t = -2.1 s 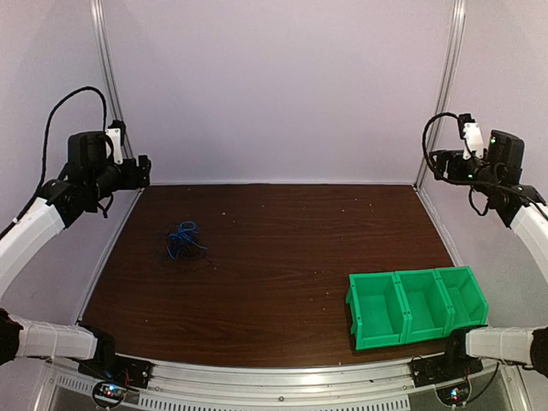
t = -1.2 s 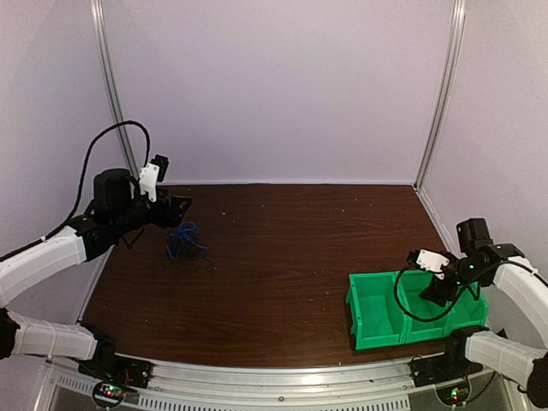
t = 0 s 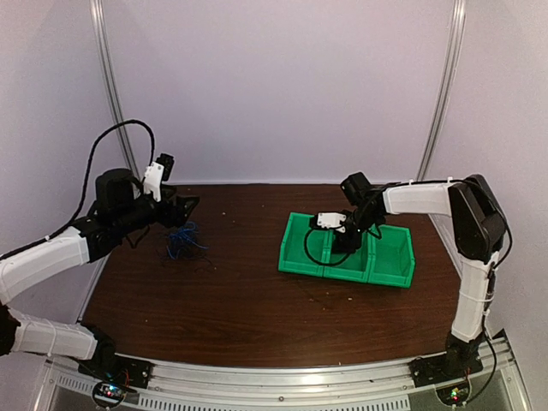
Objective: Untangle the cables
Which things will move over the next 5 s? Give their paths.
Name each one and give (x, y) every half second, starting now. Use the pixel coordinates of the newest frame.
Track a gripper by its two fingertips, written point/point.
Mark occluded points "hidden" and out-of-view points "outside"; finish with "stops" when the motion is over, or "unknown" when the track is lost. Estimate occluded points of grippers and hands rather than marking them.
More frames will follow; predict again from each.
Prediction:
light blue cable: (185, 236) (189, 240) (199, 250) (226, 280) (231, 289) (231, 289) (231, 289) (231, 285) (231, 273) (229, 249) (305, 155)
bright blue cable: (180, 241) (183, 245) (190, 255) (217, 285) (221, 293) stops
dark navy cable: (181, 243) (184, 247) (192, 256) (220, 287) (225, 295) stops
black cable bundle: (180, 247) (183, 251) (191, 259) (218, 290) (223, 298) stops
robot's left gripper: (177, 190)/(199, 200) (162, 215)/(192, 218) (190, 239)/(202, 240) (227, 276)/(241, 279) (193, 229)/(220, 236) (164, 216)/(190, 217) (174, 223)/(199, 223) (179, 226)/(203, 227) (202, 245)/(219, 255) (231, 255)/(243, 261) (232, 259)/(245, 263)
robot's right gripper: (333, 252)/(336, 235) (352, 249)/(355, 225) (351, 268)/(353, 246) (349, 267)/(350, 247) (317, 254)/(318, 237) (247, 272)/(248, 260) (243, 279)/(244, 273) (242, 275)/(242, 275) (235, 235)/(235, 235) (230, 210)/(230, 210) (310, 91)/(310, 91)

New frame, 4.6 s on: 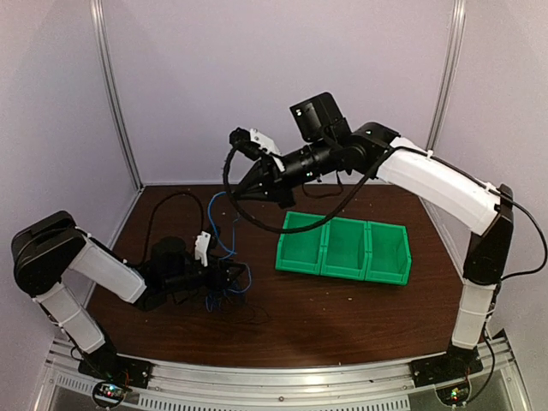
light blue cable: (229, 242) (324, 134) (366, 93) (352, 135) (372, 151) (385, 161) (394, 174) (400, 183) (404, 182) (401, 191) (395, 216)
robot's left gripper: (234, 262)/(244, 267) (232, 257)/(245, 261) (223, 271)/(237, 275) (228, 240)/(245, 247) (222, 225)/(241, 231) (217, 223)/(238, 230) (217, 220)/(237, 228) (219, 221)/(240, 230) stops
robot's right gripper: (235, 195)/(235, 195) (334, 72)/(334, 72) (406, 33)/(406, 33) (388, 92)/(388, 92) (380, 108)/(380, 108) (398, 112)/(398, 112) (414, 132)/(414, 132) (420, 151)/(420, 151) (433, 128)/(433, 128) (427, 145)/(427, 145) (414, 193)/(414, 193)

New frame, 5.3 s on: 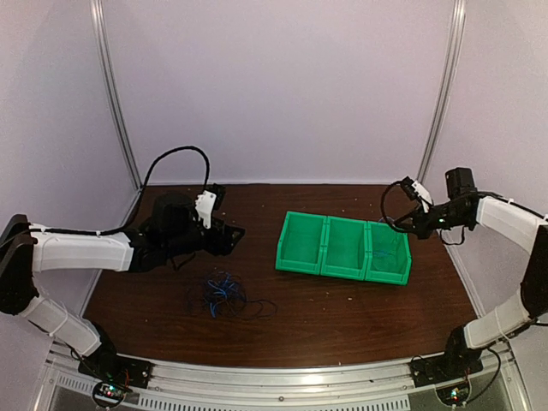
light blue cable: (388, 241) (385, 253) (385, 253) (385, 253) (385, 253) hidden hidden hidden hidden (385, 253) (385, 253)
bright blue cable: (221, 295) (221, 295) (221, 295) (221, 295) (221, 295) (221, 295) (221, 295) (220, 291) (218, 287) (216, 272) (214, 262)
robot's left gripper: (224, 223)/(244, 232) (219, 227)/(239, 236) (208, 235)/(231, 243) (189, 245)/(213, 248) (180, 253)/(204, 255) (165, 251)/(189, 248) (157, 257)/(181, 252) (156, 259)/(180, 254) (160, 261)/(183, 256) (178, 231)/(191, 235) (184, 224)/(194, 230)
robot's right gripper: (395, 224)/(395, 224) (377, 251)/(377, 251) (375, 226)/(382, 217) (278, 245)/(279, 235) (216, 273)/(217, 268) (211, 283)/(213, 277) (213, 291)/(216, 281) (211, 294)/(213, 286) (214, 277)/(214, 277) (200, 225)/(200, 225) (199, 228)/(199, 228)

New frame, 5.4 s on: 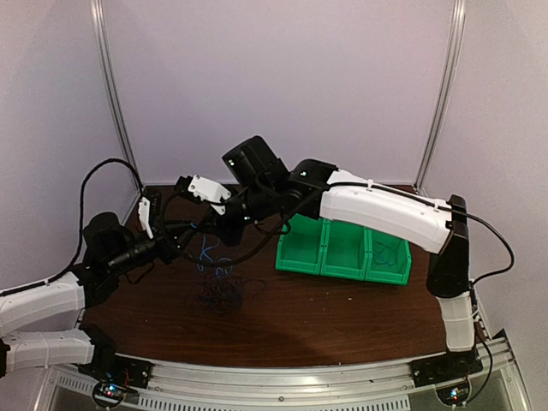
bright blue cable: (211, 254) (215, 248) (215, 276) (215, 277) (215, 277) (215, 276) (214, 273) (217, 274) (218, 273) (216, 278) (219, 281)
robot's left gripper: (191, 223)/(197, 227) (195, 218)/(195, 219) (190, 218)/(190, 218) (181, 242)/(181, 242) (177, 250)/(177, 250) (176, 251)/(176, 251) (180, 255)/(180, 255) (180, 259)/(185, 259) (190, 253)/(200, 256) (213, 249)/(217, 253) (211, 245)/(212, 246)
robot's right gripper: (199, 230)/(199, 230) (204, 226)/(205, 224) (208, 236)/(212, 228) (229, 278)/(230, 271) (220, 283)/(223, 273) (221, 274)/(221, 273) (215, 262)/(215, 262) (214, 246)/(214, 245) (224, 266)/(224, 265) (220, 260)/(220, 258) (225, 253)/(226, 250)

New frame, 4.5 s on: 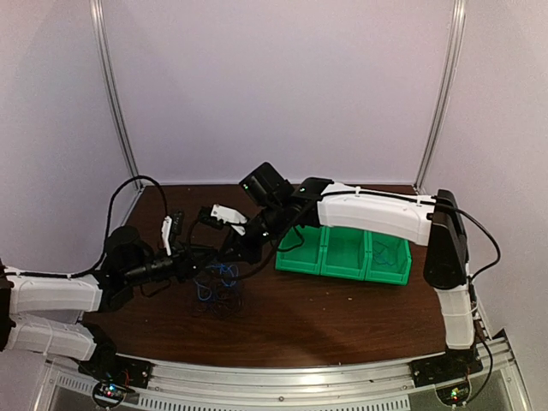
bright blue cable: (216, 278) (219, 281) (219, 281) (219, 276) (219, 237) (228, 208) (254, 181) (324, 147) (372, 200) (389, 236) (386, 250)
dark navy cable: (223, 289) (223, 291) (223, 291) (223, 290) (222, 277) (239, 263) (243, 267) (243, 273) stops
robot's left gripper: (214, 250)/(217, 252) (209, 243)/(210, 244) (172, 241)/(183, 241) (171, 249)/(183, 248) (199, 248)/(211, 254) (236, 236)/(240, 239) (236, 251)/(236, 251) (224, 248)/(226, 248) (220, 238)/(228, 239) (211, 236)/(222, 238) (207, 237)/(219, 239)
robot's right gripper: (220, 260)/(220, 258) (225, 255)/(226, 249) (219, 278)/(222, 268) (220, 271)/(220, 271) (215, 220)/(215, 220) (215, 200)/(215, 200) (251, 142)/(251, 142) (334, 99)/(334, 99) (387, 168)/(387, 168) (395, 213)/(395, 213) (384, 241)/(384, 241)

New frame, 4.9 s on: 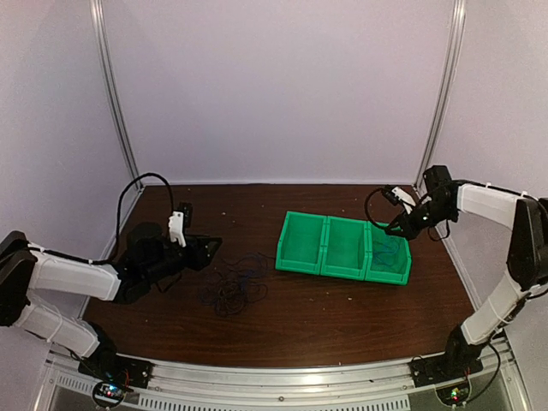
dark navy cable: (243, 273) (243, 273) (243, 273) (243, 273) (243, 273) (243, 270) (240, 237) (246, 206) (284, 165) (324, 140) (343, 163)
robot's left gripper: (209, 238)/(220, 240) (203, 239)/(218, 240) (205, 247)/(222, 249) (199, 255)/(215, 255) (197, 256)/(213, 256) (197, 257)/(213, 257) (209, 224)/(221, 229) (242, 215)/(253, 220) (255, 233)/(261, 235) (249, 242)/(259, 246) (260, 186)/(260, 186)
robot's right gripper: (386, 232)/(386, 232) (386, 240)/(394, 233) (326, 228)/(331, 217) (256, 252)/(260, 244) (259, 256)/(263, 249) (262, 256)/(262, 256) (244, 199)/(244, 199) (241, 184)/(241, 184) (326, 81)/(326, 81) (377, 58)/(377, 58) (392, 66)/(392, 66)

